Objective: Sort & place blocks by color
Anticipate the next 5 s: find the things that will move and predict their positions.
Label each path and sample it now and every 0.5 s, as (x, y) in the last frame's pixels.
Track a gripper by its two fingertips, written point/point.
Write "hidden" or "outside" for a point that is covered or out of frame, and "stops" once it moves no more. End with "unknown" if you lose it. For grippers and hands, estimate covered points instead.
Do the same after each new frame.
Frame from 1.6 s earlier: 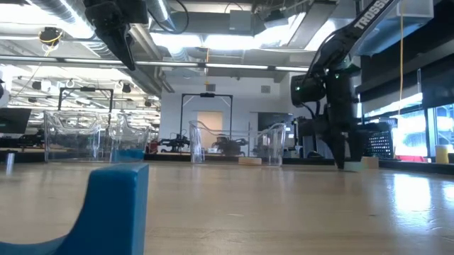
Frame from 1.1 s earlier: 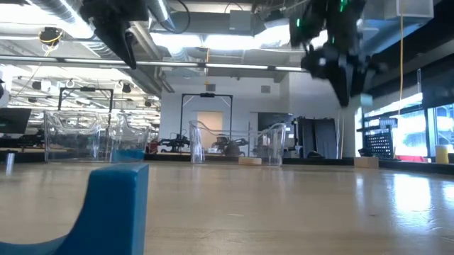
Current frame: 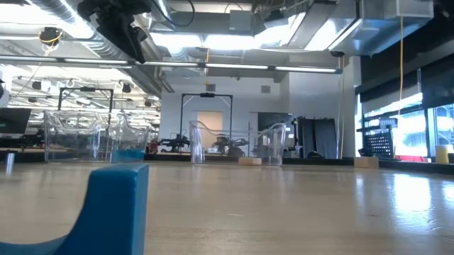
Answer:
robot's left gripper: (143, 61)/(136, 56) (145, 60)/(138, 56) (144, 61)/(137, 56) (132, 64)/(124, 58) (78, 62)/(78, 48) (10, 35)/(19, 21) outside outside outside outside outside
robot's right gripper: outside outside outside outside (371, 31)/(391, 39) (358, 16)/(368, 27) (345, 5)/(356, 17) stops

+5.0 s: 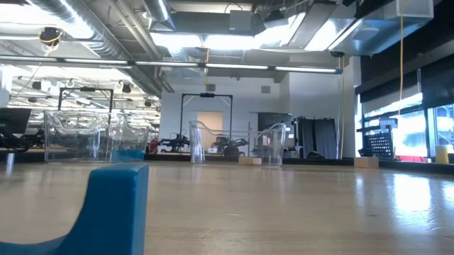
light green block: hidden hidden hidden (140, 4) (159, 1) (161, 0) (166, 0) hidden hidden (182, 5) (237, 13)
robot's left gripper: outside outside (28, 43)/(27, 26) (142, 11)/outside outside outside outside outside outside (199, 4)/outside (187, 57)/(181, 39)
robot's right gripper: (344, 5)/(355, 17) (342, 3)/(354, 16) (343, 4)/(350, 14) outside/(305, 0) outside outside outside outside outside outside (231, 7)/(233, 12)

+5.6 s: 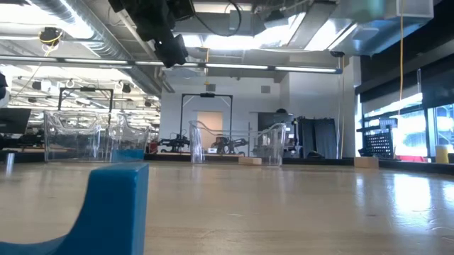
robot's left gripper: (183, 60)/(174, 43) (182, 59)/(173, 43) (182, 60)/(174, 42) (181, 60)/(174, 42) (173, 65)/(166, 47) (169, 61)/(158, 42) (165, 56)/(152, 35) (165, 56)/(152, 35) (165, 56)/(152, 35) (159, 62)/(145, 44) (149, 40)/(136, 28)
robot's right gripper: outside/(368, 7) outside outside outside outside outside outside outside outside (368, 127)/(357, 131) (267, 69)/(267, 72)

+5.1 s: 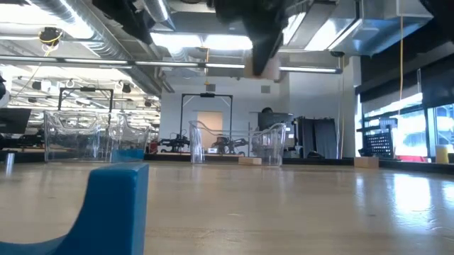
rounded wooden block: (262, 68) (256, 102) (265, 131) (263, 138) (262, 140) (261, 144) (260, 159) stops
robot's left gripper: (150, 41)/(138, 31) (153, 51)/(147, 43) (152, 58)/(149, 52) (151, 61)/(150, 55) (151, 61)/(150, 55) (151, 62)/(150, 55) (151, 62)/(150, 55) (151, 62)/(150, 55) (151, 62)/(150, 55) (151, 62)/(150, 55) (156, 65)/(151, 55)
robot's right gripper: (259, 74)/(260, 76) (240, 105)/(242, 105) (258, 134)/(260, 134) (258, 142)/(261, 142) (255, 141)/(258, 141) (252, 140)/(257, 141) (261, 123)/(268, 126) (303, 111)/(311, 111) (341, 134)/(350, 133) (351, 138)/(360, 137) (332, 83)/(340, 84)

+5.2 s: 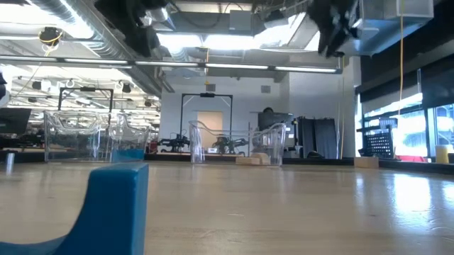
blue arch block: (60, 225) (60, 225) (60, 225) (60, 225) (60, 225) (60, 225) (60, 225) (60, 225) (56, 227) (62, 223) (97, 189)
robot's left gripper: (148, 55)/(137, 40) (105, 22)/outside outside (49, 69)/outside outside outside outside outside outside outside outside
robot's right gripper: (320, 56)/(326, 59) (299, 19)/(301, 25) (297, 5)/(295, 13) stops

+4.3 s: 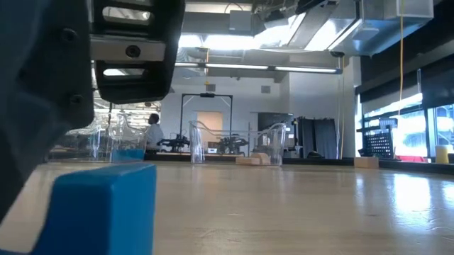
blue arch block: (50, 230) (82, 211) (121, 156) (160, 101) (153, 82) (115, 88) (113, 106) (110, 124) (103, 145) (100, 154) (100, 154)
robot's left gripper: outside outside (170, 197)/(164, 198) (213, 90)/(213, 90) (176, 76)/(176, 76) (131, 95)/(132, 96) (120, 111)/(121, 112) (122, 130)/(124, 132) (121, 134)/(123, 135) (132, 109)/(134, 110) (152, 95)/(154, 95)
robot's right gripper: (298, 7)/(296, 14) (298, 6)/(296, 14) (298, 6)/(295, 13) (298, 6)/(296, 13) outside/(294, 1) (296, 6)/(289, 17) (292, 11)/(286, 21) (292, 11)/(286, 21) (294, 12)/(288, 23) (309, 62)/(320, 66) (337, 109)/(348, 107)

